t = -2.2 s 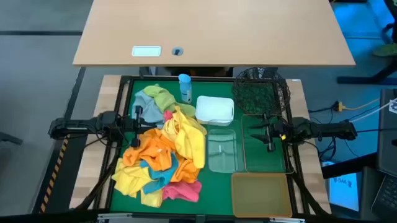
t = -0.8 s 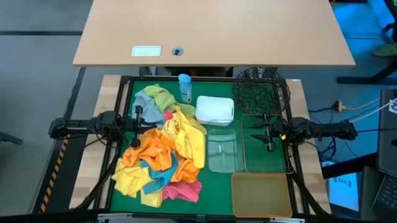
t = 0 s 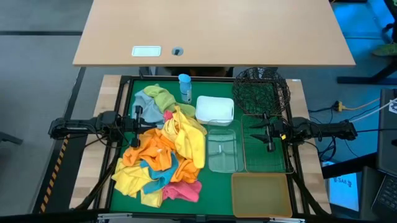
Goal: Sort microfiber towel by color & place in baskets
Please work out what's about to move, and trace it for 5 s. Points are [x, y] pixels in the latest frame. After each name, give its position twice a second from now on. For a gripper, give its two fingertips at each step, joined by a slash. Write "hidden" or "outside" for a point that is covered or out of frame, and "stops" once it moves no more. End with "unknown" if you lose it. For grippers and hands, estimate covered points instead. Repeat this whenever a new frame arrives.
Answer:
robot's left gripper: [158, 128]/[157, 128] [157, 123]/[157, 123] [155, 117]/[155, 122] [155, 118]/[154, 123] [151, 131]/[151, 134] [142, 142]/[143, 144] [139, 144]/[141, 146] [137, 148]/[139, 150] [141, 152]/[142, 155] [151, 150]/[151, 150] [163, 141]/[163, 141]
robot's right gripper: [250, 135]/[249, 128] [250, 135]/[250, 128] [250, 135]/[250, 128] [250, 135]/[250, 128] [250, 135]/[250, 128] [250, 135]/[249, 128] [250, 135]/[249, 128] [250, 135]/[249, 128] [250, 135]/[249, 128] [253, 133]/[252, 126] [256, 128]/[255, 121]

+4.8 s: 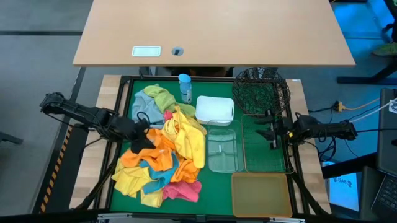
orange microfiber towel: [146, 152] [152, 144] [165, 125] [179, 111] [215, 98] [223, 91] [218, 100] [215, 107] stops
robot's left gripper: [156, 148]/[156, 148] [169, 125]/[169, 125] [171, 100]/[171, 100] [191, 87]/[191, 87] [218, 74]/[218, 74] [227, 74]/[227, 74] [225, 82]/[225, 82] [213, 96]/[213, 96] [211, 110]/[211, 110] [212, 115]/[212, 115] [211, 112]/[212, 115]

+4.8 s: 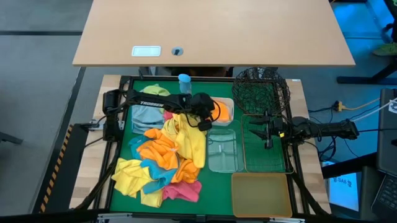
yellow microfiber towel: [190, 140] [190, 140] [190, 140] [190, 140] [190, 140] [190, 140] [191, 140] [192, 139] [195, 136] [198, 133] [201, 131]
robot's left gripper: [211, 113]/[212, 114] [214, 107]/[215, 111] [199, 114]/[200, 119] [187, 123]/[186, 128] [184, 121]/[183, 126] [189, 121]/[187, 125] [191, 126]/[191, 126] [203, 120]/[203, 120] [209, 118]/[209, 118] [213, 118]/[213, 118] [217, 123]/[217, 123]
robot's right gripper: [249, 130]/[249, 123] [249, 130]/[249, 123] [249, 131]/[249, 124] [249, 131]/[249, 124] [249, 131]/[249, 124] [250, 130]/[250, 123] [252, 127]/[252, 120] [254, 124]/[253, 117] [239, 125]/[239, 117] [221, 128]/[221, 120] [215, 128]/[215, 120]

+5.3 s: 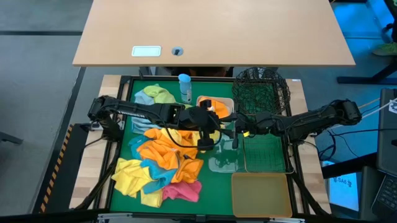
yellow microfiber towel: [202, 129] [203, 129] [211, 128] [229, 106] [247, 96] [258, 107] [274, 129] [267, 138] [264, 141] [259, 141] [259, 141]
robot's left gripper: [224, 126]/[224, 126] [225, 126]/[225, 126] [218, 121]/[218, 126] [197, 123]/[197, 128] [197, 136]/[197, 140] [197, 139]/[197, 143] [197, 139]/[197, 143] [197, 139]/[197, 143] [197, 139]/[197, 143] [182, 154]/[182, 157] [171, 161]/[172, 164]
robot's right gripper: [215, 128]/[215, 120] [215, 125]/[215, 124] [218, 115]/[218, 115] [235, 86]/[235, 86] [258, 74]/[258, 74] [265, 96]/[265, 95] [275, 117]/[275, 117] [263, 130]/[263, 130] [261, 131]/[261, 129] stops

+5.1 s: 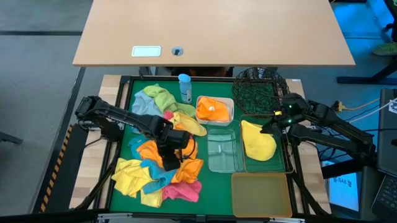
orange microfiber towel: [159, 153] [159, 153] [161, 152] [164, 149] [171, 145] [197, 135] [214, 108] [220, 93] [222, 101] [221, 110] [219, 112]
robot's left gripper: [169, 162]/[170, 165] [168, 158]/[169, 162] [172, 155]/[173, 159] [178, 156]/[178, 156] [197, 141]/[197, 141] [218, 114]/[218, 114] [226, 80]/[226, 80] [224, 62]/[224, 62] [229, 82]/[229, 82] [218, 101]/[218, 101] [202, 109]/[202, 109]
robot's right gripper: [260, 132]/[262, 129] [260, 132]/[262, 128] [260, 132]/[262, 128] [260, 131]/[262, 128] [255, 123]/[257, 119] stops

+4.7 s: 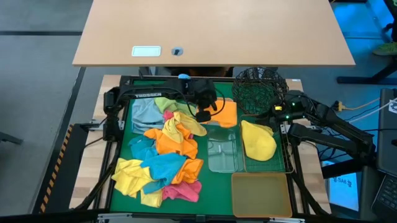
robot's left gripper: [209, 105]/[209, 105] [202, 108]/[202, 108] [205, 105]/[206, 109] [215, 105]/[215, 112] [223, 125]/[222, 131] [223, 118]/[222, 124] [223, 115]/[223, 117] [222, 103]/[222, 103] [216, 106]/[216, 106] [214, 108]/[214, 109] [213, 106]/[214, 110]

